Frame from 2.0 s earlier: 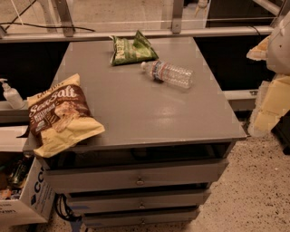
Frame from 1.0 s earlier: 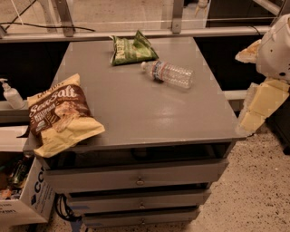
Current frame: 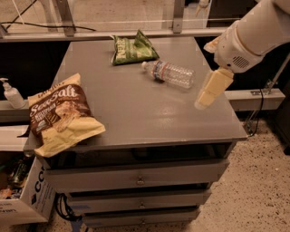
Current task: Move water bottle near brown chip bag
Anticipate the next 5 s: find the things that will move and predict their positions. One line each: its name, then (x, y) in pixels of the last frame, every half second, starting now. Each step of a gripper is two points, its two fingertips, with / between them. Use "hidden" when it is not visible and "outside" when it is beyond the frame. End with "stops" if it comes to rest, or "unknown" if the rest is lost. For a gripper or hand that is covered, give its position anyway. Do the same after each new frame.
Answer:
clear plastic water bottle: (169, 74) (169, 74) (169, 74) (169, 74) (169, 74) (169, 74) (169, 74) (167, 75) (165, 76) (157, 71) (149, 67)
robot gripper: (198, 107)/(204, 48) (188, 97)/(197, 42) (184, 97)/(195, 44) (171, 95)/(184, 47) (163, 93)/(178, 50) (157, 92)/(172, 52) (152, 92)/(168, 54) (154, 87)/(165, 60) (155, 82)/(162, 66) (146, 78)/(154, 62) (138, 74)/(145, 58)

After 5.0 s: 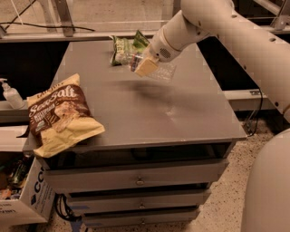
clear plastic water bottle: (149, 67) (141, 66) (133, 66) (120, 65) (110, 68) (104, 74) (100, 81) (98, 83) stops
robot gripper: (138, 74)/(145, 58) (131, 75)/(138, 58) (124, 75)/(131, 58) (111, 74)/(118, 57) (101, 77)/(108, 60) (95, 82)/(101, 66) (92, 89)/(97, 72) (90, 92)/(95, 75) (89, 94)/(94, 76) (89, 96)/(94, 77) (88, 105)/(96, 68)

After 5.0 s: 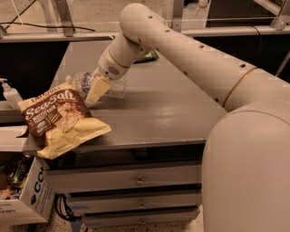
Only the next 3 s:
clear plastic water bottle: (97, 85) (101, 83) (104, 83) (105, 83) stops
robot gripper: (88, 105)/(96, 68) (93, 100)/(102, 62) (98, 97)/(108, 58) (102, 95)/(113, 56) (107, 93)/(118, 54) (123, 86)/(133, 48) (138, 78)/(148, 42)

